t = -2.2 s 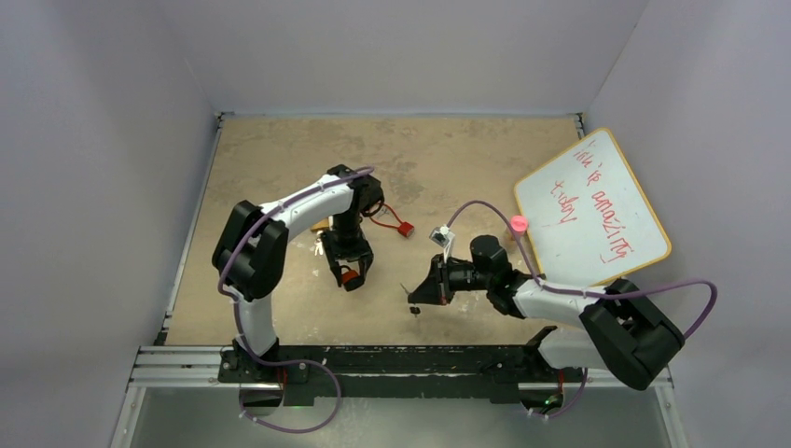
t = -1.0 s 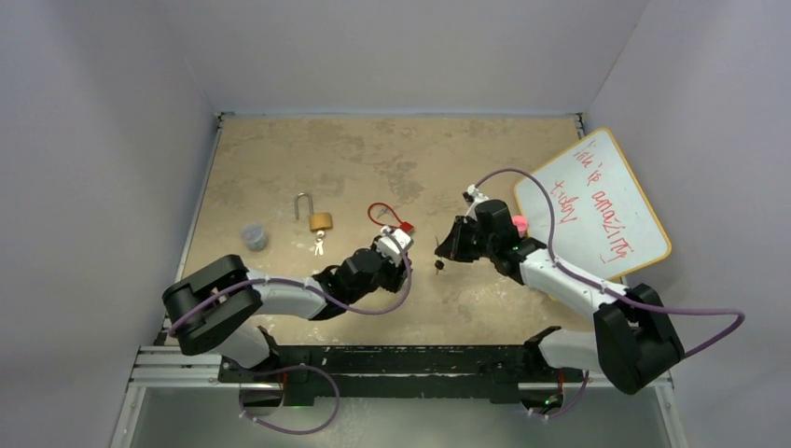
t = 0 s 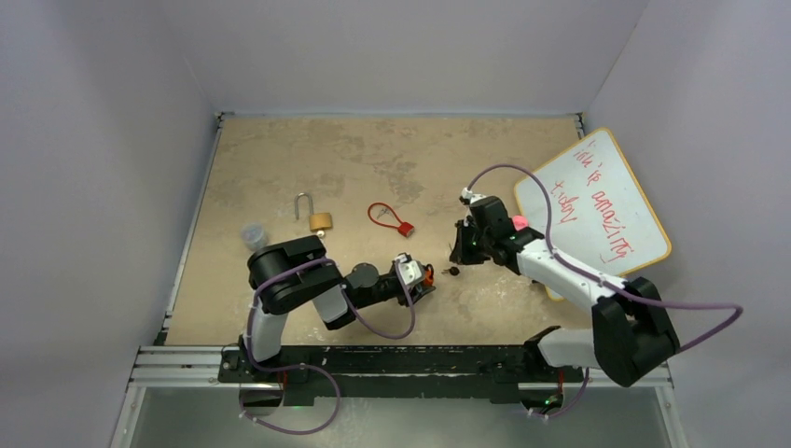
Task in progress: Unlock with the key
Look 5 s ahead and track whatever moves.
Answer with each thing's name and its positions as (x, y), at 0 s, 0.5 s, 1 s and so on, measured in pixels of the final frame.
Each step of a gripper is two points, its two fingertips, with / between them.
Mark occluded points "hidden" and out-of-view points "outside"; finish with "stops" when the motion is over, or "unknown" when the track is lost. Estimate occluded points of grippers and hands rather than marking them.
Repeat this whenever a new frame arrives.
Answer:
orange and black padlock: (425, 276) (422, 283) (422, 285) (423, 283) (421, 265) (417, 238) (411, 218) (407, 190) (385, 162) (394, 168) (411, 186)
black-headed keys on a ring: (452, 264) (457, 259) (454, 255) (457, 263) (450, 269) (438, 275) (426, 274) (429, 258) (426, 233) (423, 222) (425, 235)
robot's left gripper: (428, 268)/(436, 285) (417, 264)/(431, 294) (404, 242)/(427, 273) (412, 272)/(428, 288) (426, 279)/(430, 282) (419, 245)/(425, 247) (412, 224)/(414, 219) (414, 197)/(413, 192) (392, 163)/(385, 161) (403, 171)/(398, 168) (415, 191)/(414, 185)
robot's right gripper: (452, 257)/(452, 257) (455, 252)/(455, 252) (454, 249)/(454, 249) (456, 257)/(456, 257) (457, 260)/(457, 260) (435, 270)/(435, 270) (424, 268)/(424, 268) (426, 254)/(426, 254) (424, 226)/(424, 226) (419, 210)/(419, 210) (423, 231)/(423, 231)

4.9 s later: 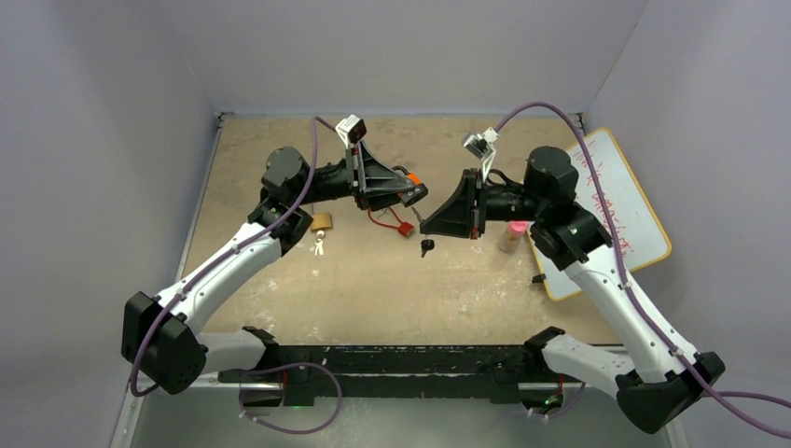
orange and black padlock: (412, 184) (410, 192) (410, 190) (409, 190) (405, 191) (404, 193) (401, 193) (396, 180) (393, 177) (390, 175) (389, 170)
black-headed keys on a ring: (424, 234) (428, 240) (425, 234) (422, 234) (421, 233) (420, 234) (417, 233) (411, 220) (410, 214) (408, 211) (409, 204)
robot's left gripper: (415, 189)/(414, 183) (414, 196)/(414, 190) (414, 197)/(413, 191) (412, 197)/(412, 191) (411, 199)/(411, 193) (409, 201)/(409, 196) (407, 201)/(408, 197) (402, 191)/(403, 188) (399, 190)/(400, 188) (394, 185)/(397, 184) (398, 178)/(400, 176)
robot's right gripper: (421, 226)/(421, 226) (426, 232)/(426, 232) (422, 226)/(422, 226) (419, 224)/(419, 224) (419, 223)/(419, 223) (416, 226)/(416, 226) (413, 224)/(413, 224) (406, 210)/(406, 210) (405, 206)/(405, 206) (403, 200)/(403, 200) (408, 194)/(408, 194)

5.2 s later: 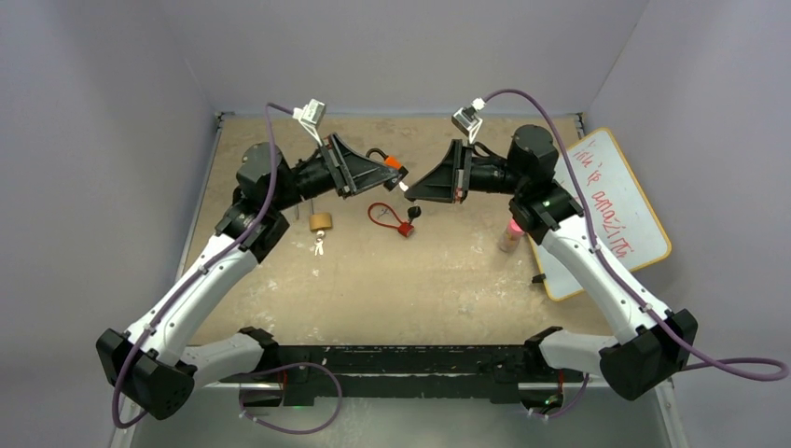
orange and black padlock: (389, 167) (390, 164) (391, 167) (390, 172) (393, 180) (395, 201) (396, 198) (396, 189) (397, 181) (399, 179) (405, 194)
black-headed keys on a ring: (410, 202) (412, 198) (412, 200) (412, 204) (416, 206) (418, 228) (419, 223) (418, 217) (417, 212) (417, 210) (423, 223)
robot's left gripper: (396, 174)/(398, 173) (397, 171)/(398, 170) (397, 172)/(399, 170) (397, 179)/(398, 178) (401, 186)/(401, 183) (400, 204)/(400, 200) (401, 200)/(400, 196) (401, 200)/(400, 195) (407, 189)/(406, 185) (404, 186)/(404, 182) (412, 202)/(412, 198)
robot's right gripper: (407, 190)/(407, 190) (407, 186)/(407, 186) (405, 186)/(405, 186) (405, 193)/(405, 193) (408, 188)/(409, 189) (417, 198)/(426, 205) (421, 209)/(423, 210) (419, 210)/(419, 210) (417, 199)/(417, 199) (417, 197)/(417, 197) (420, 198)/(425, 200)

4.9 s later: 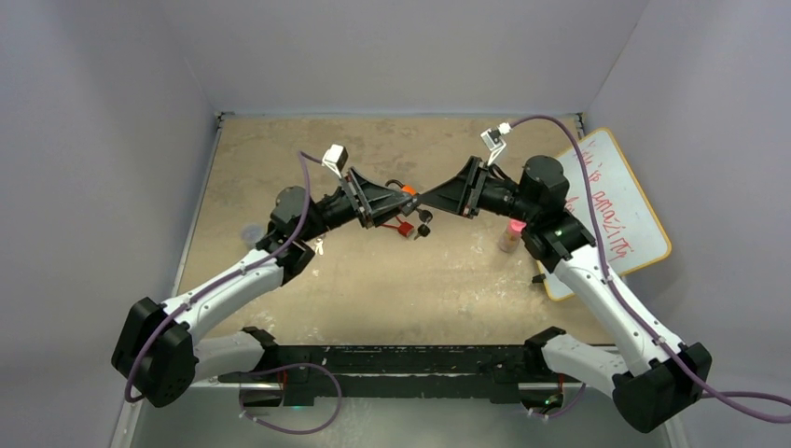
orange and black padlock: (404, 194) (406, 193) (406, 191) (404, 184) (400, 172) (404, 172) (403, 169) (397, 162) (398, 179) (409, 207) (416, 225)
black-headed keys on a ring: (423, 223) (427, 222) (424, 221) (420, 214) (419, 202) (424, 199) (424, 196) (421, 186) (420, 204) (422, 238) (422, 257)
robot's left gripper: (410, 199)/(410, 195) (412, 197)/(411, 193) (412, 197)/(411, 193) (410, 194)/(410, 190) (408, 176)/(409, 174) (413, 179)/(412, 176) (412, 178)/(413, 176) (409, 168)/(408, 165) (404, 179)/(406, 178) (410, 218)/(413, 221) (420, 236)/(421, 240)
robot's right gripper: (419, 197)/(423, 198) (425, 209)/(430, 212) (425, 209)/(425, 209) (422, 205)/(422, 205) (417, 187)/(417, 187) (420, 185)/(420, 185) (418, 186)/(418, 186) (415, 169)/(415, 169) (413, 184)/(415, 187) (427, 198)/(439, 187) (413, 202)/(417, 196)

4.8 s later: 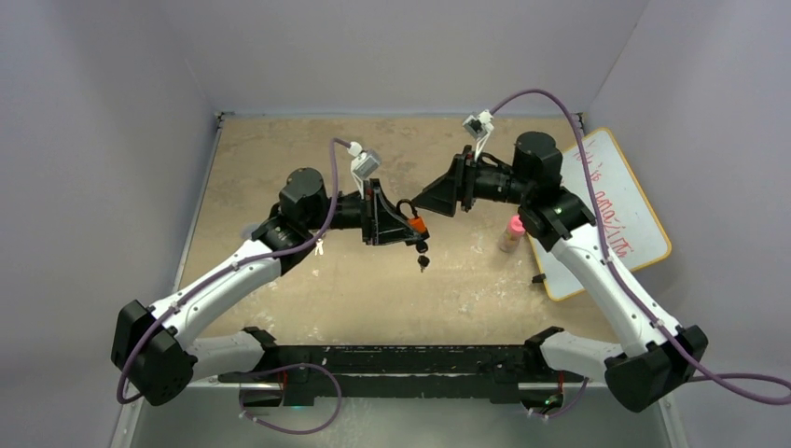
orange and black padlock: (415, 223) (417, 227) (418, 231) (416, 233) (416, 221) (420, 218) (436, 224) (448, 222) (441, 204) (440, 200) hidden
black-headed keys on a ring: (423, 255) (421, 259) (420, 264) (419, 266) (414, 256) (414, 248) (426, 251) (437, 247) (439, 229) stops
robot's left gripper: (418, 227)/(419, 232) (420, 239)/(420, 244) (421, 238)/(421, 243) (419, 241)/(419, 245) (409, 223)/(415, 228) (391, 230)/(407, 236) (365, 222)/(393, 227) (364, 227)/(392, 231) (355, 210)/(383, 211) (343, 202)/(370, 202) (321, 207)/(350, 202)
robot's right gripper: (413, 200)/(422, 191) (413, 209)/(417, 200) (414, 214)/(416, 206) (411, 214)/(411, 213) (414, 199)/(414, 199) (420, 200)/(420, 200) (447, 216)/(447, 216) (449, 205)/(449, 205) (431, 183)/(434, 185) (433, 162)/(452, 167) (392, 217)/(410, 211)

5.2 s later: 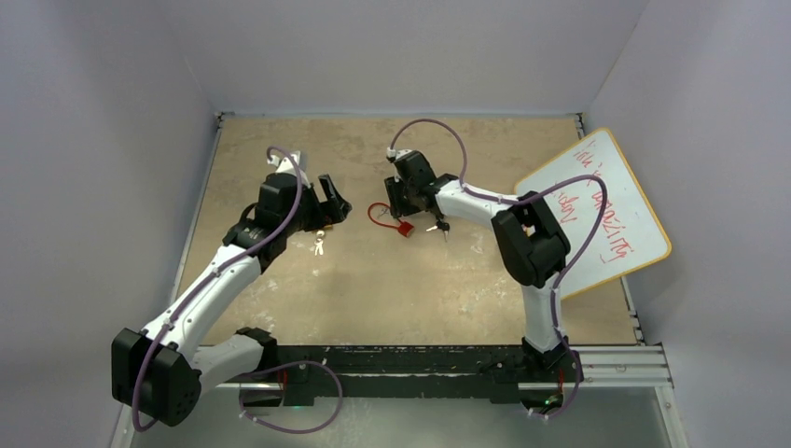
robot's left gripper: (320, 213)/(349, 206) (316, 225)/(344, 216) (314, 229)/(343, 220) (315, 230)/(343, 221) (315, 231)/(343, 222) (316, 231)/(344, 222) (316, 235)/(344, 225) (318, 237)/(346, 227) stops

